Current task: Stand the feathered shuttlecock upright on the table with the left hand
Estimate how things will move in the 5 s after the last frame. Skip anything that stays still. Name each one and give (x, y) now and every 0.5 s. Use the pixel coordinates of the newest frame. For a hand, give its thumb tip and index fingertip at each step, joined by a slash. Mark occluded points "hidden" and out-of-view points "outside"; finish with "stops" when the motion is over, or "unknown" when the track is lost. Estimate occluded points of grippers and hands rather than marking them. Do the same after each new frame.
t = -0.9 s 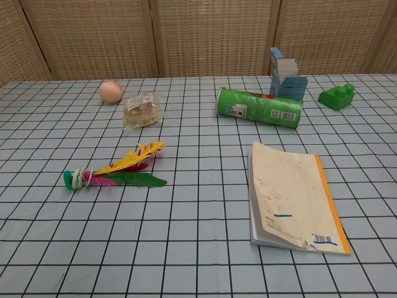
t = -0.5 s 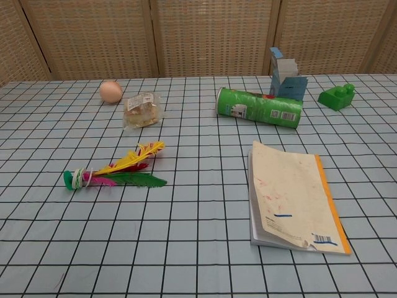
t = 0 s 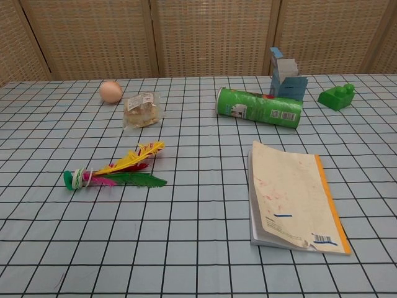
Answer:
colorful feathered shuttlecock: (117, 170) (117, 170) (117, 170) (117, 170) (117, 170) (117, 170) (117, 170) (117, 172) (121, 172) (134, 155) (130, 133)
left robot hand: outside outside (37, 127)/(56, 77) (89, 138)/(101, 108) (118, 153)/(125, 129) (131, 168)/(135, 143) (131, 173)/(135, 149) (132, 177)/(138, 156) (136, 174)/(142, 159) (142, 159)/(148, 143) (130, 135)/(135, 101)

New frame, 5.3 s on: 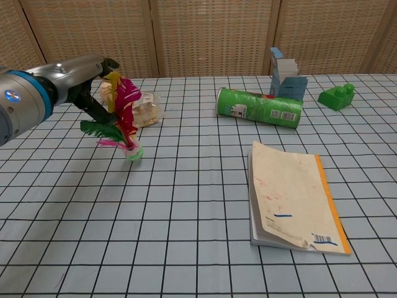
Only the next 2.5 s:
colorful feathered shuttlecock: (120, 119) (99, 122) (94, 135) (98, 137) (101, 130) (103, 126)
left robot hand: (115, 119)/(118, 66) (96, 121)/(99, 71) (90, 134)/(93, 87) (92, 135)/(96, 90) (86, 118)/(92, 77) (43, 90)/(49, 36)

